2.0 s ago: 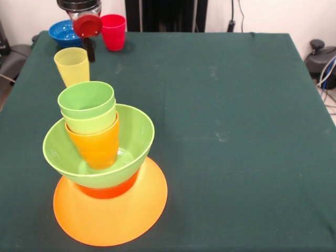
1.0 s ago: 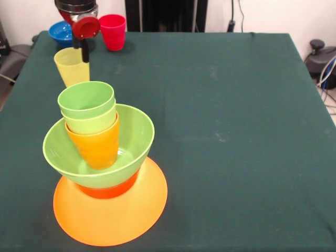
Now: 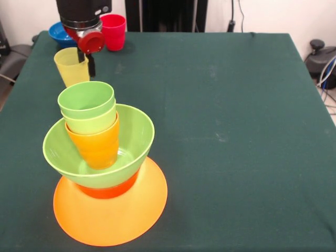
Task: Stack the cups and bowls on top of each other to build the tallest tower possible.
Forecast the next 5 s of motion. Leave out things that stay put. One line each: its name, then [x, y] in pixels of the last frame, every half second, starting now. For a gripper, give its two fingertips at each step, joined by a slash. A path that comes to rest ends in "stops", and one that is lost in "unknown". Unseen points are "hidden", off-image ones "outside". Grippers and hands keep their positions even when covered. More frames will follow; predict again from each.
yellow cup: [73, 69] [73, 69] [73, 69] [74, 65] [79, 52] [74, 43] [61, 36] [53, 31] [50, 38] [58, 64] [71, 76]
gripper: [91, 75]/[83, 65] [83, 72]/[77, 64] [77, 68]/[77, 68] [79, 63]/[79, 63] [84, 50]/[84, 50] [79, 41]/[79, 41] [64, 35]/[64, 35] [55, 27]/[55, 27] [52, 28]/[52, 28] [61, 58]/[61, 58] [79, 78]/[79, 78]

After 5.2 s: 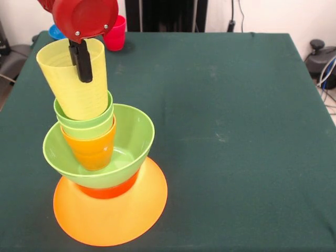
yellow cup: [75, 78] [75, 76] [77, 80] [77, 98] stops
gripper: [83, 77]/[83, 77] [83, 74]/[83, 74] [98, 77]/[91, 68] [115, 83]/[99, 64] [117, 80]/[101, 61] [120, 27]/[103, 11] outside [94, 18]/[83, 7] [102, 38]/[92, 28] [103, 44]/[94, 34] [78, 41]/[71, 31]

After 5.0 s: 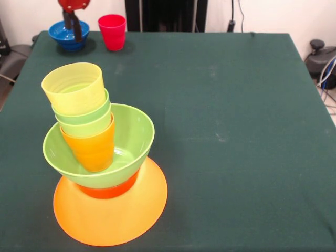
gripper: [78, 41]/[71, 31] [64, 42]/[58, 32] [78, 54]/[72, 45] [85, 56]/[78, 47] [75, 48]/[70, 39] [71, 41]/[66, 32] [77, 43]/[71, 33] [83, 46]/[77, 37] [87, 47]/[79, 38] [85, 45]/[80, 40] [82, 42]/[82, 42]

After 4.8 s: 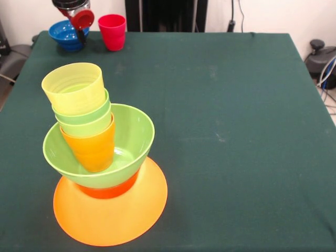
gripper: [82, 43]/[82, 43] [81, 41]/[81, 41] [70, 35]/[70, 35] [70, 37]/[62, 28] [73, 35]/[66, 26] [79, 36]/[72, 27] [89, 39]/[82, 31] [97, 43]/[90, 35] [101, 48]/[94, 40] [98, 47]/[91, 40] [81, 42]/[74, 34]

